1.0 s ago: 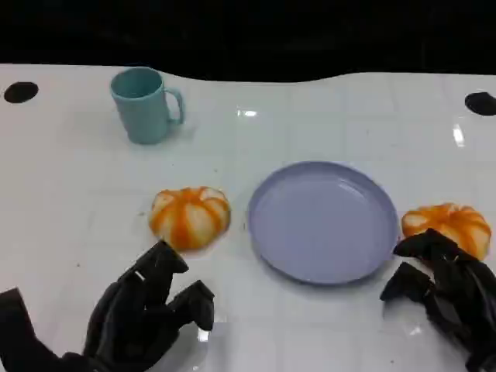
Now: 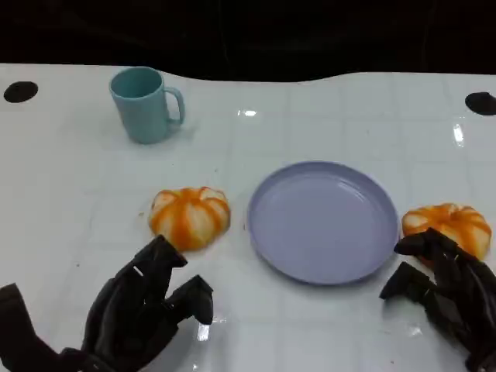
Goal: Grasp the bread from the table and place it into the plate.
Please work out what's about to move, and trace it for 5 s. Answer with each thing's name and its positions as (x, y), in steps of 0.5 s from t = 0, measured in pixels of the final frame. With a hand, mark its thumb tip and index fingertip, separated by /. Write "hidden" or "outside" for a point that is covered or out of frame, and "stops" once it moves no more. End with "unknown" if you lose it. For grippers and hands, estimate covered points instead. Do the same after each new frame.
orange striped bread roll: (190, 219) (190, 219) (190, 219) (190, 219) (190, 219) (190, 219) (190, 218) (188, 214) (196, 181) (239, 176) (284, 177)
left black robot hand: (207, 322)/(185, 263) (202, 306)/(195, 234) (197, 291)/(204, 204) (191, 276)/(214, 175) (194, 264)/(212, 182) (198, 252)/(210, 188) (200, 241)/(207, 193) (198, 236)/(202, 191) (203, 204)/(206, 159) (244, 201)/(249, 154) (286, 202)/(294, 154)

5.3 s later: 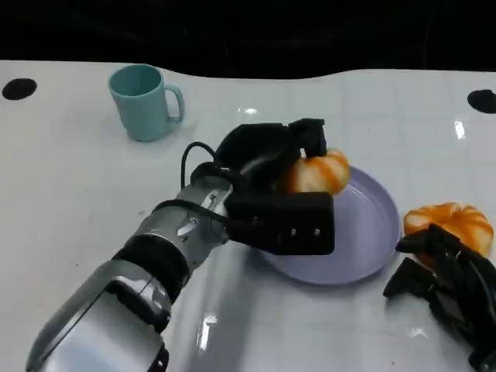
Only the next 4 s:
orange striped bread roll: (311, 177) (312, 187) (325, 225) stops
left black robot hand: (312, 203)/(321, 154) (311, 213)/(326, 162) (312, 222)/(332, 153) (307, 215)/(332, 141) (288, 213)/(295, 145) (269, 211)/(258, 149) (248, 233)/(226, 175) (224, 292)/(201, 232) (209, 327)/(187, 266)

